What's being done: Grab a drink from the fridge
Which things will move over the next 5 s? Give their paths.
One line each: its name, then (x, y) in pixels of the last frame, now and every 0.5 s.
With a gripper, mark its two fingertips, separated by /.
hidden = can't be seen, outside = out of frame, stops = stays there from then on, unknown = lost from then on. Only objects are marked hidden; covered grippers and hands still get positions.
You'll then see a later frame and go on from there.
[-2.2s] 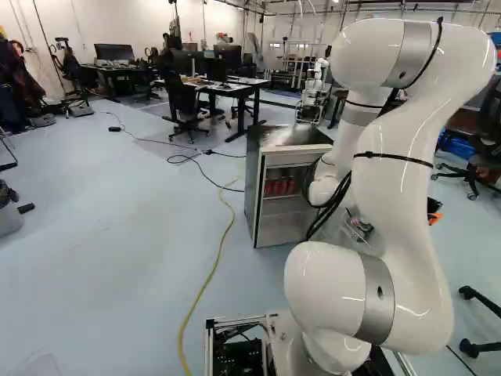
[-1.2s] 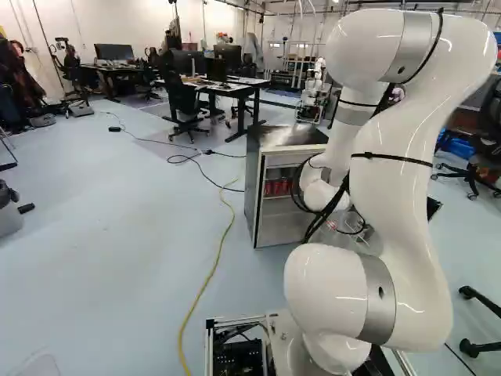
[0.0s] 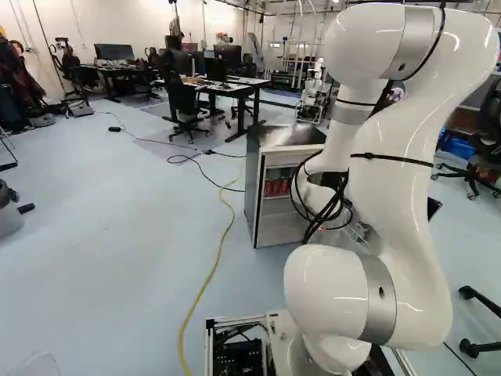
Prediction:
robot's right gripper: (309, 192)/(339, 201) (293, 194)/(323, 199) (284, 199)/(312, 201) (285, 203)/(312, 205) (281, 207)/(307, 208) (278, 208)/(303, 208) (276, 205)/(300, 206) (277, 199)/(300, 199) (278, 195)/(300, 195) (277, 192)/(299, 192) (277, 191)/(299, 191)

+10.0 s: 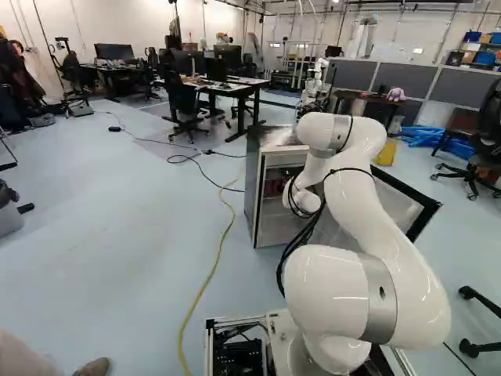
robot's right gripper: (279, 186)/(293, 186) (279, 186)/(293, 185) (279, 186)/(292, 185) (279, 186)/(292, 185) (280, 186)/(292, 185) (279, 185)/(291, 184) (278, 184)/(290, 183) (276, 183)/(288, 182) stops

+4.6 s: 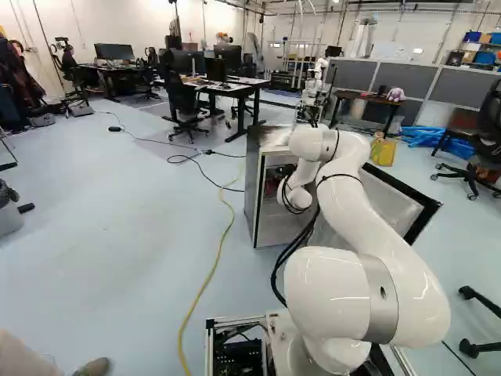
robot's right gripper: (274, 179)/(286, 178) (274, 180)/(286, 179) (274, 180)/(285, 179) (276, 180)/(283, 179) (276, 182)/(283, 181) (276, 184)/(282, 183) (275, 187)/(282, 186) (275, 189)/(283, 188) (276, 189)/(284, 188) stops

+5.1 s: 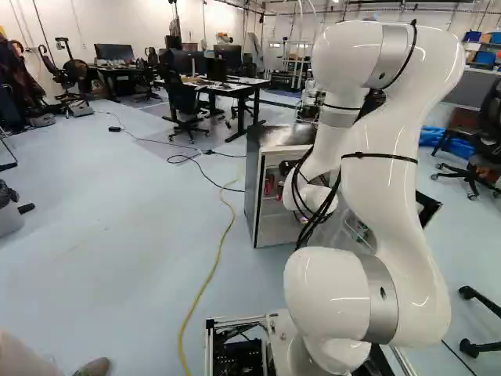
red soda can: (281, 191) (283, 187) (284, 183) (285, 180) (286, 179) (287, 178) (288, 174) (290, 170) (291, 165) (293, 160) (294, 154)
robot's right gripper: (278, 188)/(287, 188) (279, 182)/(288, 182) (281, 179)/(289, 178) (282, 178)/(291, 177) (283, 176)/(292, 175) (284, 172)/(293, 171) (284, 168)/(294, 166) (286, 163)/(295, 162) (287, 158)/(297, 157) (289, 154)/(298, 153) (289, 148)/(299, 148)

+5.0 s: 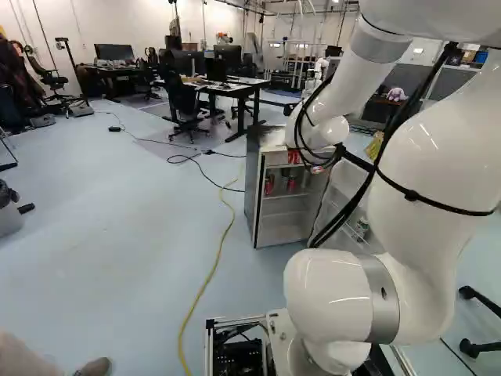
red soda can: (294, 154) (294, 149) (293, 143) (292, 137) (291, 134) (290, 131) (289, 131) (289, 135) stops
robot's right gripper: (289, 148)/(299, 148) (290, 142)/(299, 142) (289, 136)/(299, 136) (289, 131)/(298, 130) (287, 128)/(296, 128) (287, 123)/(296, 123) (286, 124)/(295, 124) (285, 128)/(294, 128) (284, 128)/(295, 128) (277, 129)/(304, 129) (277, 132)/(304, 132)

